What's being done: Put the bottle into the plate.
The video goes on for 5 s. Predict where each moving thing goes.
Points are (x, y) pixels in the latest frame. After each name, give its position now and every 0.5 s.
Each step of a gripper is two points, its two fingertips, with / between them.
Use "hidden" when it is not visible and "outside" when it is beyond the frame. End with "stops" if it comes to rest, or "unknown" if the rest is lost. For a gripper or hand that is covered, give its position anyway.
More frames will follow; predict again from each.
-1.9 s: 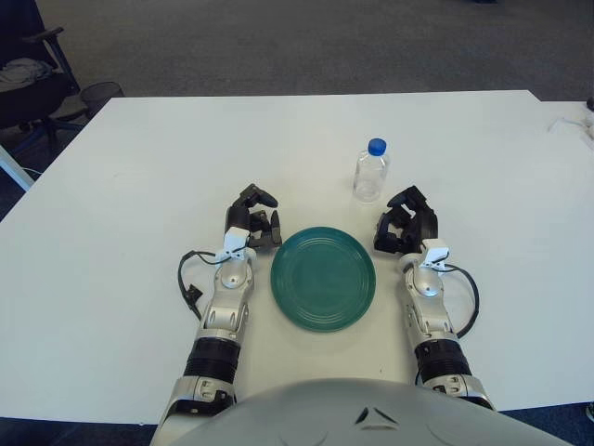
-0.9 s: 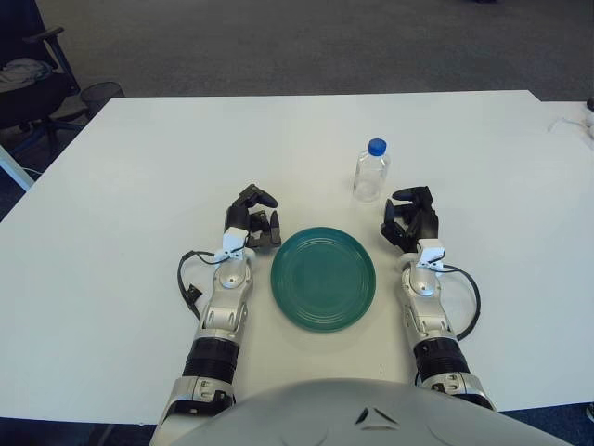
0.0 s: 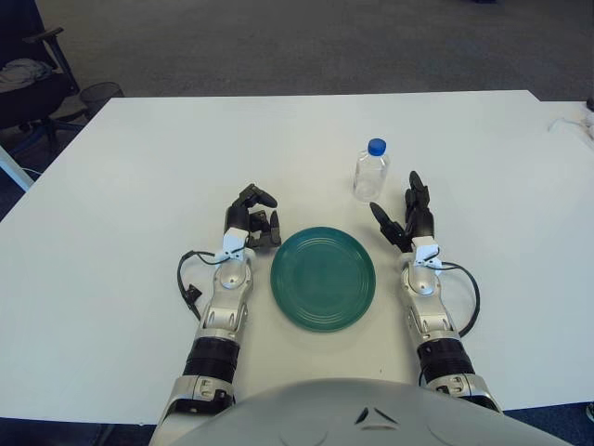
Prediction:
clear plastic bottle with blue cap: (371, 172) (371, 172) (371, 172) (371, 172) (371, 172) (371, 172) (370, 171) (364, 169) stops
right gripper: (371, 203)/(413, 172) (369, 204)/(416, 171) (366, 201)/(413, 169) (359, 190)/(404, 159) (356, 181)/(400, 156) (351, 177)/(398, 157) (348, 174)/(392, 152) (342, 174)/(384, 149) (338, 173)/(379, 147) (340, 170)/(379, 150) (352, 169)/(378, 163)

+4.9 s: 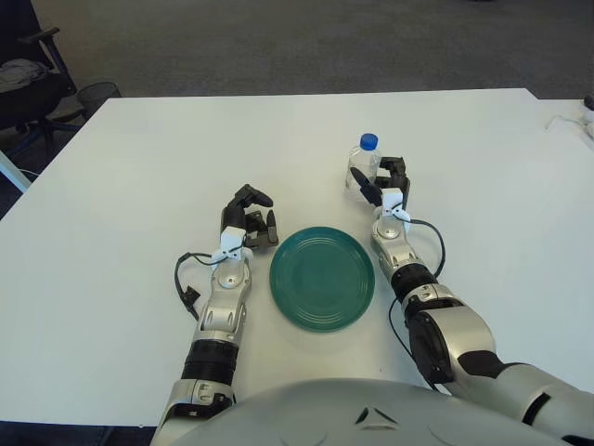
clear plastic bottle with blue cap: (363, 167) (361, 166) (360, 168) (359, 169) (366, 163) (374, 155) (370, 162) (357, 178) (332, 206) (317, 239) (316, 252)
right gripper: (351, 168)/(379, 162) (355, 171)/(377, 166) (355, 173)/(376, 167) (353, 174)/(375, 168) (362, 169)/(383, 161) (370, 166)/(394, 148) (365, 179)/(391, 149) (352, 200)/(376, 160) (333, 231)/(342, 188) (324, 261)/(318, 218) (324, 272)/(311, 231)

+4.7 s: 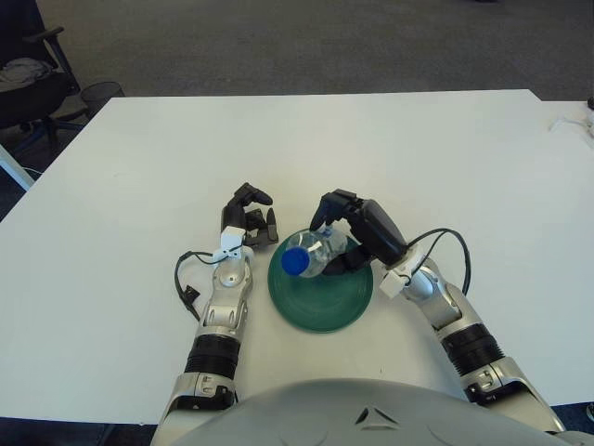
clear plastic bottle with blue cap: (315, 251) (317, 253) (319, 256) (313, 256) (307, 259) (309, 274) stops
right gripper: (323, 271)/(311, 229) (325, 273)/(312, 232) (328, 275)/(313, 235) (328, 273)/(309, 230) (328, 271)/(304, 221) (330, 270)/(299, 210) (334, 269)/(303, 206) (343, 212)/(335, 150) (389, 174)/(393, 153) (399, 182)/(402, 173) (391, 185)/(395, 177)

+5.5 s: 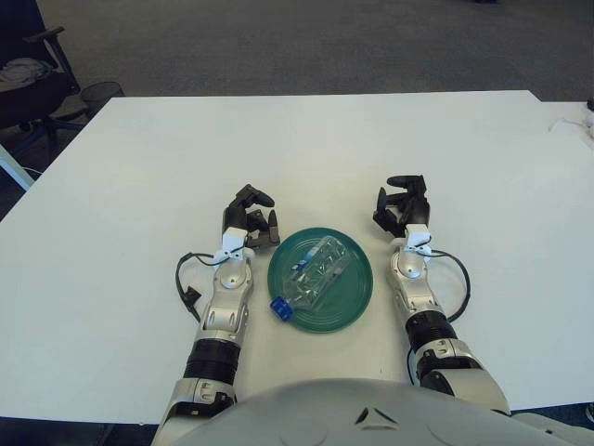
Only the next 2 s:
right gripper: (382, 188)/(388, 181) (376, 204)/(381, 196) (378, 209)/(381, 200) stops

